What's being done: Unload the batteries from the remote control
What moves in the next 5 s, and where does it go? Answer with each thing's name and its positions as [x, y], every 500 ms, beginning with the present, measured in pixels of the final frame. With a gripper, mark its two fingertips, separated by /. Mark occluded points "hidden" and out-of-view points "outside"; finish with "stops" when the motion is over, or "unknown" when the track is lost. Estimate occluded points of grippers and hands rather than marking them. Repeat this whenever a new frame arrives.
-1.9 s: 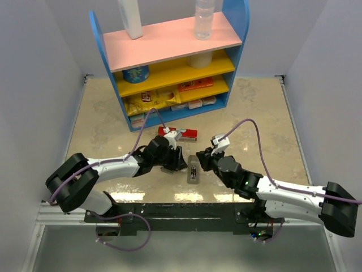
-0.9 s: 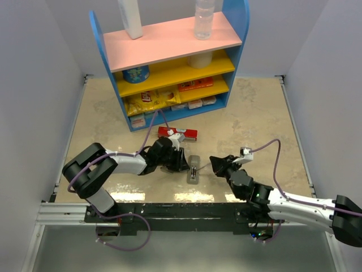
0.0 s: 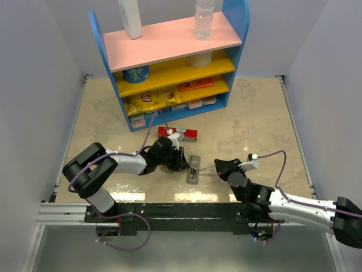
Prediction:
small black battery: [192, 172] [192, 171] hidden hidden [184, 162] [184, 162] hidden hidden hidden hidden hidden
thin clear-handled screwdriver: [210, 167] [209, 167] [210, 169] [209, 169] [207, 165] [204, 159] [206, 159] [206, 162] [205, 163] [205, 165] [206, 166]
robot's left gripper: [185, 165]/[189, 166] [185, 165]/[189, 166] [185, 165]/[189, 166] [183, 167]/[187, 168] [178, 166]/[182, 167] [181, 170]/[186, 171] [188, 176]/[192, 177] stops
robot's right gripper: [215, 161]/[217, 162] [210, 158]/[211, 158] [215, 162]/[217, 163] [213, 162]/[215, 163] [212, 159]/[213, 160] [204, 150]/[206, 150] [209, 150]/[211, 150] [207, 152]/[209, 152] [205, 153]/[207, 153] [204, 155]/[206, 155] [214, 160]/[216, 160]

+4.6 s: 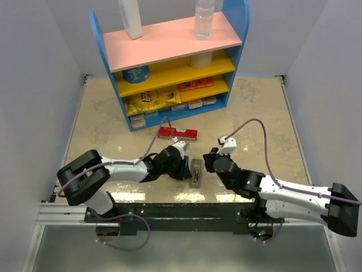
robot's right gripper: [205, 155]/[207, 155] [215, 160]/[217, 161] [217, 158]/[218, 158] [213, 154]/[215, 155] [217, 157]/[218, 158] [219, 157]/[220, 158] [208, 149]/[209, 150] [207, 147]/[209, 147] [205, 150]/[207, 150] stops

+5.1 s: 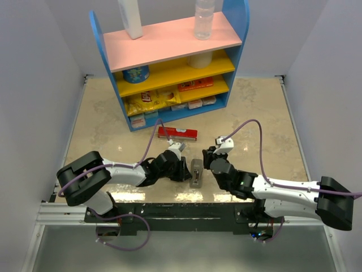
small black battery: [197, 175] [197, 175] [197, 175] [197, 175] [197, 175] [197, 175] [195, 174] hidden [176, 171] stops
thin clear-handled screwdriver: [204, 163] [204, 162] [204, 162] [207, 165] [210, 168] [209, 165] [208, 161] [205, 157] [211, 153] [222, 158] [221, 163]
robot's left gripper: [188, 176]/[191, 176] [188, 176]/[192, 176] [188, 176]/[192, 177] [189, 176]/[192, 177] [189, 176]/[192, 177] [189, 176]/[192, 177] [185, 176]/[189, 177] [177, 171]/[181, 172] [164, 147]/[176, 151] [151, 140]/[169, 149] [146, 140]/[165, 149]
robot's right gripper: [204, 150]/[206, 150] [203, 148]/[205, 148] [203, 149]/[205, 148] [214, 155]/[215, 155] [218, 157]/[219, 158] [216, 153]/[218, 154] [214, 151]/[216, 152] [210, 145]/[212, 146] [220, 134]/[222, 134] [226, 150]/[228, 150] [222, 145]/[234, 149]

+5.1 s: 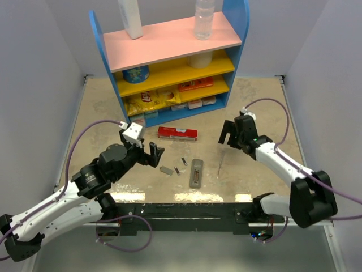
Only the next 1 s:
robot's left gripper: [144, 139]/[163, 148] [133, 135]/[152, 143] [129, 135]/[149, 142]
robot's right gripper: [220, 138]/[238, 143] [227, 129]/[245, 130] [230, 137]/[247, 135]

